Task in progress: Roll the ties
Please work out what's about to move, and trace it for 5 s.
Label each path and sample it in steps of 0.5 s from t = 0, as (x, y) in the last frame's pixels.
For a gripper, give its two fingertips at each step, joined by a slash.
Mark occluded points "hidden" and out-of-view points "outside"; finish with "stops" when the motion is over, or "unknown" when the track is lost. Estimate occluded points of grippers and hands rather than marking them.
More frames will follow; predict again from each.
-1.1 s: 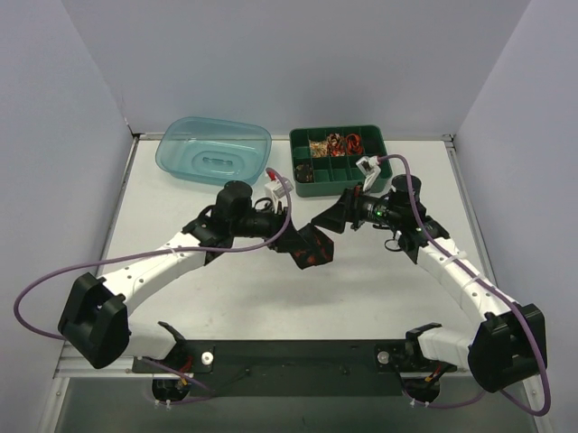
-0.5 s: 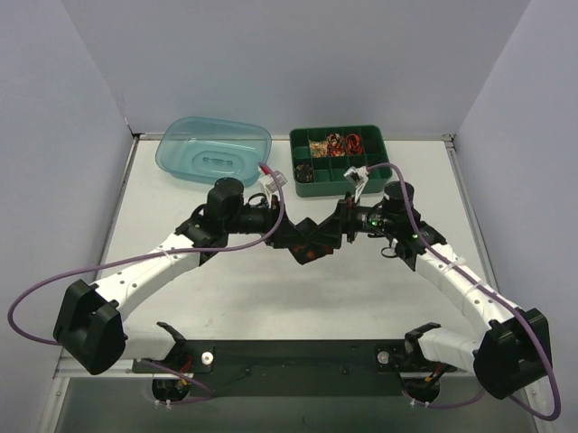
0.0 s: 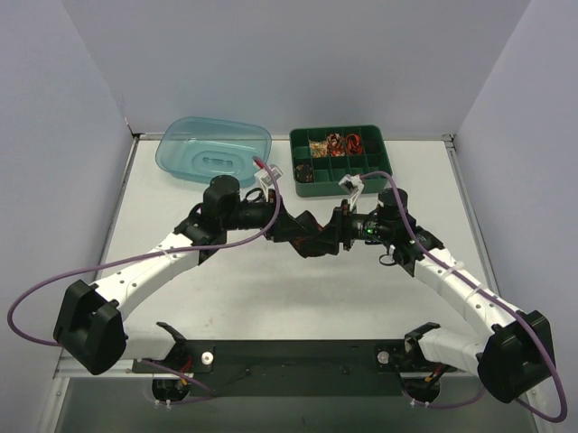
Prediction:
rolled black tie with red pattern: (309, 235) (308, 233) (306, 219) (305, 181) (311, 157) (319, 155) (323, 159) (323, 163) (323, 165) stops
left gripper: (309, 234)/(304, 228) (307, 229)/(303, 224) (298, 208)/(293, 204) (279, 189)/(273, 187) (271, 193)/(264, 189) (270, 201)/(264, 194) (270, 204)/(264, 196) stops
right gripper: (304, 244)/(312, 235) (303, 240)/(311, 233) (303, 222)/(310, 216) (303, 183)/(310, 176) (307, 161)/(314, 153) (315, 163)/(321, 154) (321, 166)/(325, 157) (322, 169)/(325, 160) (323, 171)/(326, 162) stops

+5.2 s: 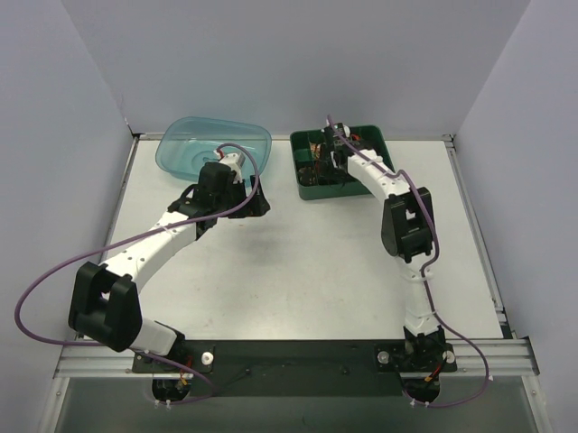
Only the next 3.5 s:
left gripper: (270, 207)/(264, 199) (269, 209)/(264, 201) (269, 210)/(264, 202) (269, 211)/(264, 203) (269, 213)/(264, 204) (269, 214)/(264, 205) (269, 214)/(264, 205) (258, 215)/(260, 205)
right gripper: (322, 174)/(325, 165) (322, 175)/(327, 166) (314, 175)/(332, 173) (314, 177)/(335, 175) (329, 164)/(339, 162) (332, 171)/(338, 170) (333, 169)/(340, 168) (345, 175)/(351, 169)

